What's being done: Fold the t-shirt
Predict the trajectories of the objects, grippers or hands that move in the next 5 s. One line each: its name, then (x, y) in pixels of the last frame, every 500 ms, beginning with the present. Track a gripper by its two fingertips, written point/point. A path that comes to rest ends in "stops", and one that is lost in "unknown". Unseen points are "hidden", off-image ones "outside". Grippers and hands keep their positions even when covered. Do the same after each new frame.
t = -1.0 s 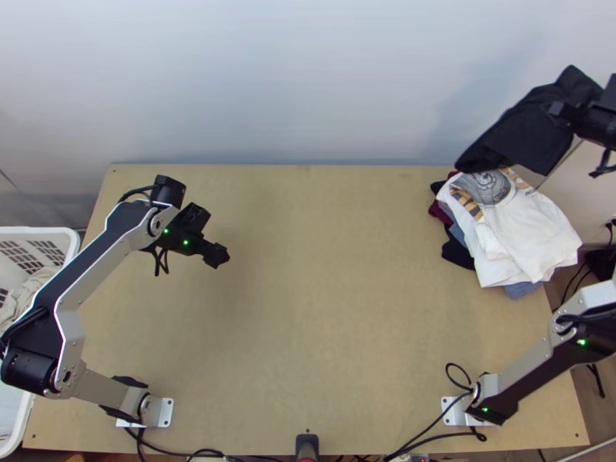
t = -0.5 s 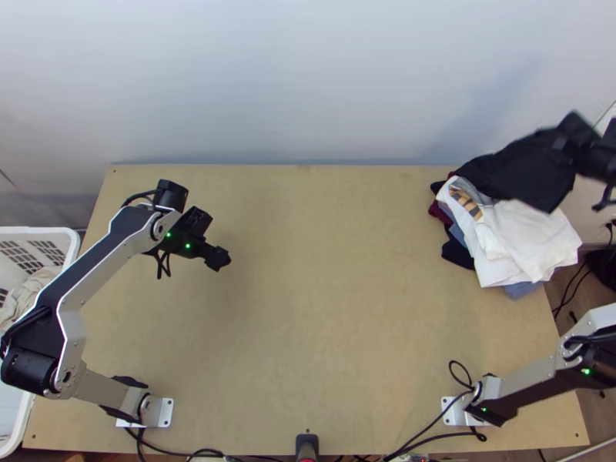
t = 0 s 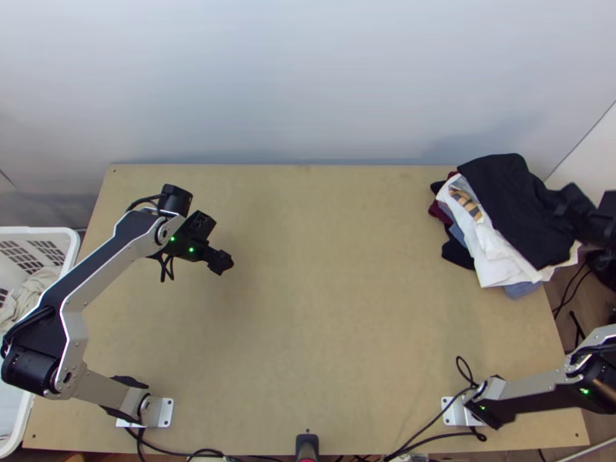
black t-shirt: (523, 206) (524, 216) stops
robot's left gripper: (211, 253)/(233, 267) (211, 252)/(234, 265) (211, 250)/(234, 264) (207, 250)/(231, 263) (198, 237)/(225, 251) (167, 249)/(198, 258) (134, 261)/(169, 269) (110, 264)/(150, 270) (118, 273)/(157, 278) stops
robot's right gripper: (544, 216)/(549, 219) (535, 236)/(560, 253) (557, 237)/(584, 252) (566, 233)/(601, 250) (548, 235)/(590, 245) (507, 249)/(551, 255) (485, 252)/(530, 253) (463, 257)/(510, 251) (460, 268)/(508, 260) (443, 277)/(486, 268) (436, 283)/(477, 273)

